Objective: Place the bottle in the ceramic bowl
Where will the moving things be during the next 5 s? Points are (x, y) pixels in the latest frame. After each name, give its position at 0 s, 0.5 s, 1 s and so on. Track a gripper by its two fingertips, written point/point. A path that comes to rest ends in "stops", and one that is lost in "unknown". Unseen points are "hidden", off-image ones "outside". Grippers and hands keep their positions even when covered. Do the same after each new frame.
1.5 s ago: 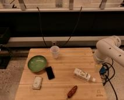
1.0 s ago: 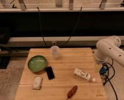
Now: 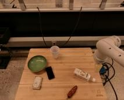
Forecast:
robot's right gripper: (96, 72)/(92, 58) (93, 75)/(90, 61) (92, 77)/(88, 63) (90, 79)/(85, 65) (88, 80)/(83, 67) (87, 82)/(82, 69) (87, 83)/(82, 70) (87, 83)/(81, 70) (87, 84)/(81, 71) (87, 83)/(82, 72) (86, 82)/(82, 74)

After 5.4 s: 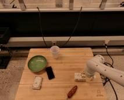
white-labelled plastic bottle: (84, 77) (83, 75) (81, 72) (80, 70) (76, 69) (71, 67) (67, 65) (62, 64) (57, 63) (52, 62) (47, 62)
robot's right gripper: (85, 78)/(84, 77) (85, 76)/(85, 75) (84, 73)/(83, 72) (81, 71)/(80, 70) (77, 69)/(77, 68) (72, 67)/(72, 67) (68, 66)/(67, 65) (63, 64)/(63, 64) (57, 63)/(57, 62) (54, 62)/(53, 61) (50, 61)/(50, 60)

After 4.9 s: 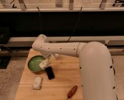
white-labelled plastic bottle: (48, 62) (46, 62) (43, 62) (42, 62) (41, 62) (41, 62) stops
robot's right gripper: (50, 61)/(50, 61) (48, 61)/(48, 60) (47, 61)/(46, 60) (46, 61)/(45, 60) (45, 61)/(45, 60) (45, 61)/(44, 60) (45, 61)/(44, 60) (45, 61)/(43, 60) stops

